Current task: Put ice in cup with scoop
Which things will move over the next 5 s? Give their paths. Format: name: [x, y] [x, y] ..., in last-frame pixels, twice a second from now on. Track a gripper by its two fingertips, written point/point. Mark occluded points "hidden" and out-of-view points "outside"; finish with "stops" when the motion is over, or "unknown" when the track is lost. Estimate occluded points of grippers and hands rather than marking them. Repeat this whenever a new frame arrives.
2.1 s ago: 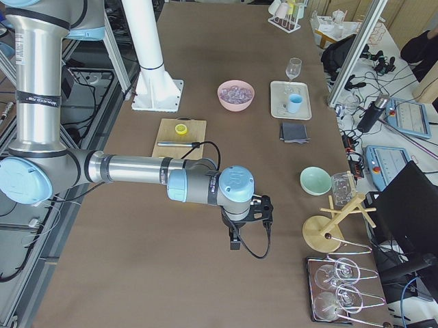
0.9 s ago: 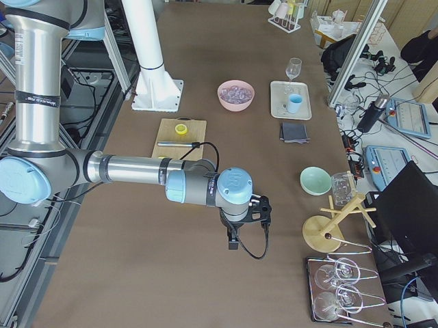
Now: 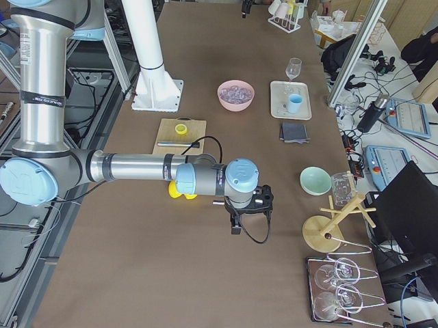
metal ice scoop: [246, 204] [246, 204] [246, 204] [246, 204] [246, 204] [246, 204] [246, 202] [246, 201] [251, 186] [257, 171] [262, 157]
robot's left gripper: [248, 15]/[244, 19] [250, 35]/[243, 37] [245, 52]/[235, 52] [243, 56]/[232, 55] [244, 65]/[230, 65] [244, 75]/[230, 75] [248, 82]/[234, 81] [245, 87]/[231, 87] [243, 90]/[228, 90] stops
robot's right gripper: [234, 204]/[234, 228] [238, 191]/[237, 213] [229, 184]/[229, 204] [223, 190]/[226, 209] [222, 198]/[227, 217] [223, 196]/[227, 215] [222, 200]/[225, 214] [222, 203]/[223, 208] [225, 192]/[226, 196] [234, 176]/[235, 180] [241, 165]/[243, 169]

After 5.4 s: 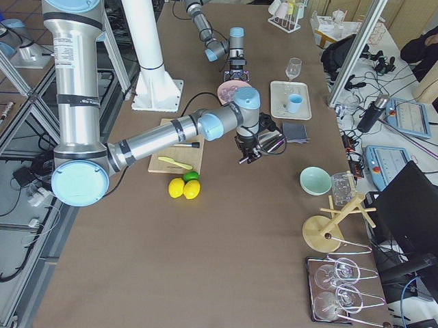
metal ice scoop: [266, 146] [258, 123] [254, 106] [250, 97] [243, 94] [242, 96] [240, 98] [238, 96] stops
robot's right gripper: [246, 160]/[249, 163] [247, 133]/[251, 135] [246, 119]/[251, 119] [250, 104]/[254, 104] [243, 100]/[247, 101] [239, 103]/[243, 103] [240, 104]/[244, 104] [240, 102]/[244, 102] [236, 102]/[240, 103] [234, 104]/[238, 104] [235, 108]/[239, 109]

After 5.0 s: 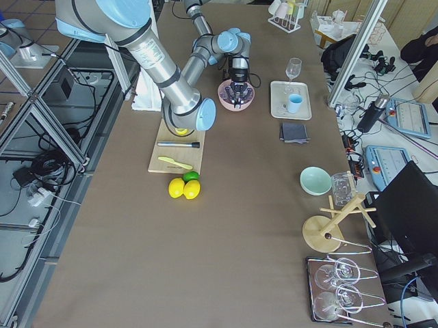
metal ice scoop: [237, 96] [237, 98] [237, 100] [238, 100] [241, 99] [246, 96] [258, 98] [278, 103] [290, 104] [291, 97] [290, 92]
robot's left gripper: [244, 88]/[229, 88] [243, 89]/[229, 89] [243, 89]/[229, 89] [243, 89]/[228, 90] [243, 90]/[228, 90] [243, 90]/[228, 90] [243, 90]/[228, 90] [243, 89]/[229, 89] [247, 79]/[234, 81] [252, 63]/[240, 67] [262, 40]/[253, 48]
robot's right gripper: [235, 108]/[239, 109] [236, 110]/[240, 110] [235, 115]/[239, 115] [237, 116]/[241, 116] [237, 113]/[241, 113] [237, 107]/[240, 107] [249, 110]/[253, 111] [261, 119]/[263, 121] [274, 110]/[276, 113] [277, 101]/[279, 104] [272, 95]/[274, 97]

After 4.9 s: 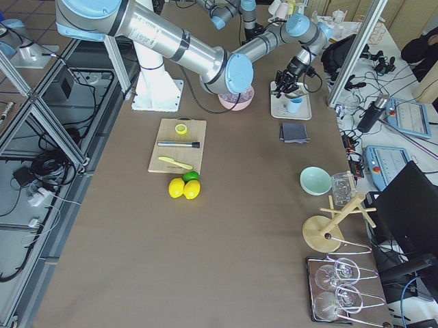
metal ice scoop: [291, 92] [288, 92] [287, 92] [284, 92] [285, 91] [285, 98] [280, 113] [274, 132] [266, 157] [258, 176] [251, 182]
robot's left gripper: [259, 48]/[249, 55] [259, 26]/[253, 35] [251, 11]/[247, 18] outside outside stops
robot's right gripper: [273, 95]/[276, 98] [271, 95]/[273, 97] [270, 92]/[273, 95] [267, 93]/[270, 95] [268, 91]/[271, 93] [276, 95]/[279, 97] [271, 110]/[273, 113] [247, 140]/[248, 143] [242, 165]/[242, 169] [229, 176]/[229, 180] [223, 182]/[222, 185]

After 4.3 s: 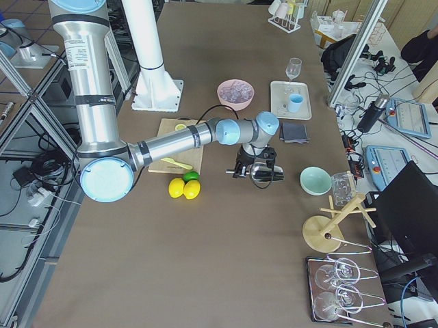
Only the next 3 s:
metal ice scoop: [261, 174] [253, 180] [246, 187] [246, 186] [246, 186] hidden hidden
robot's right gripper: [234, 173]/[234, 177] [223, 180]/[223, 184] [223, 182]/[223, 188] [232, 173]/[230, 190] [256, 166]/[253, 186] [249, 183]/[246, 208] [231, 209]/[228, 235]

